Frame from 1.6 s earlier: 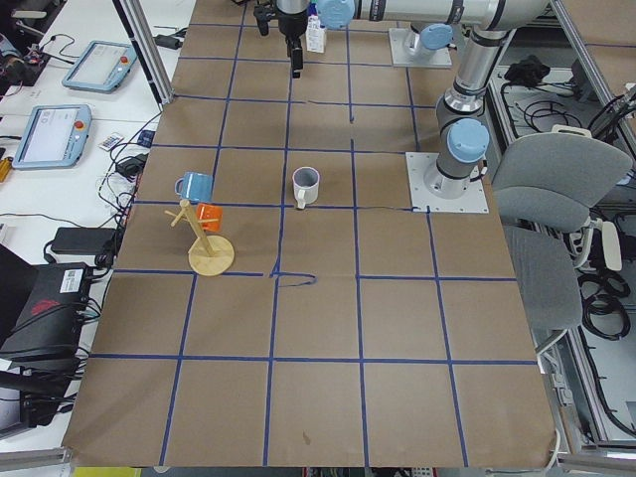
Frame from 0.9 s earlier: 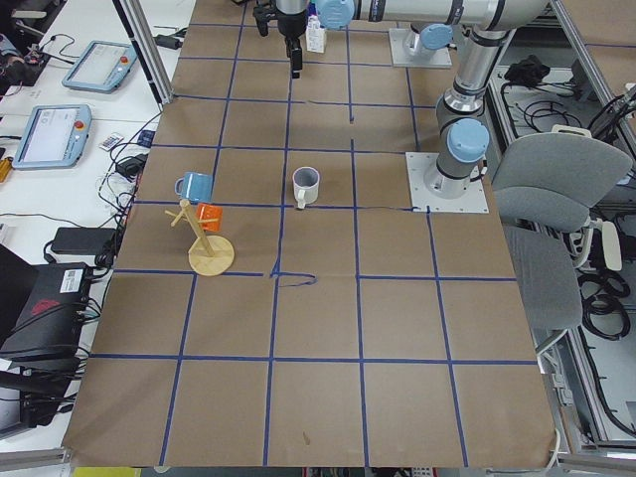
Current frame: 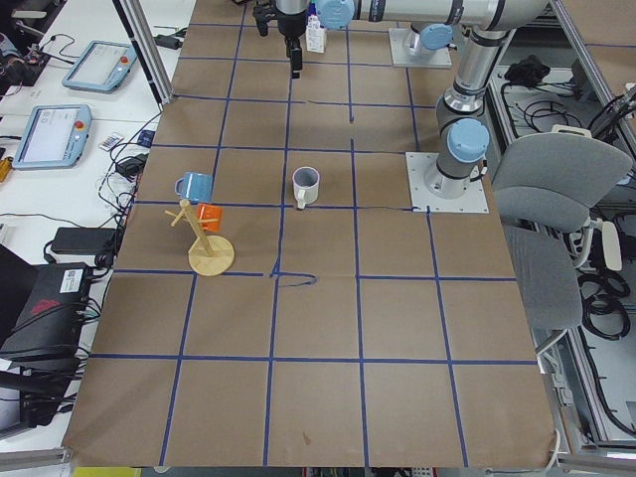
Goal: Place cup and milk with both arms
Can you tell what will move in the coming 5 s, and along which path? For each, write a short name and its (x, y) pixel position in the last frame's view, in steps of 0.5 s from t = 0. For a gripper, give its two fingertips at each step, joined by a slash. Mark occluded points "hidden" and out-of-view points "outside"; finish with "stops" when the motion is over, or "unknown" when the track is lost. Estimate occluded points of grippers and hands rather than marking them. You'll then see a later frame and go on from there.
white mug: (306, 187) (306, 187) (306, 187) (306, 187) (306, 187) (306, 187) (306, 187) (303, 183) (296, 171) (289, 157) (280, 122)
robot's left gripper: (296, 79)/(291, 59) (297, 79)/(292, 59) (296, 79)/(291, 60) (294, 85)/(288, 65) (298, 123)/(294, 102) (310, 166)/(309, 146) (311, 181)/(310, 161) (309, 178)/(309, 172) (302, 172)/(302, 171) (288, 142)/(288, 141) (277, 107)/(276, 106)
robot's right gripper: outside outside outside outside outside outside outside outside outside (319, 7)/outside (317, 12)/(323, 0)

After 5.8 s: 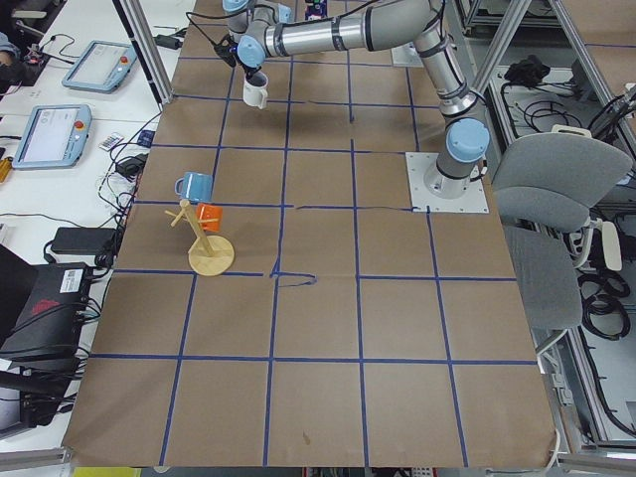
blue and white milk carton: (316, 16) (315, 16) (309, 18) (297, 24) (278, 38) (259, 51) (253, 57) (250, 62) stops
robot's left gripper: (252, 78)/(251, 77) (255, 80)/(254, 80) (258, 81)/(253, 77) (255, 74)/(241, 61) (260, 64)/(244, 48) (277, 72)/(266, 54) (300, 79)/(291, 60) (299, 81)/(297, 61) stops
robot's right gripper: (316, 12)/(321, 3) (316, 12)/(320, 6) (312, 4)/outside (302, 0)/outside (281, 12)/(283, 8) (261, 30)/(263, 26) (253, 41)/(256, 36) (252, 47)/(255, 42) (253, 51)/(257, 44) (249, 41)/(256, 29) (266, 7)/outside

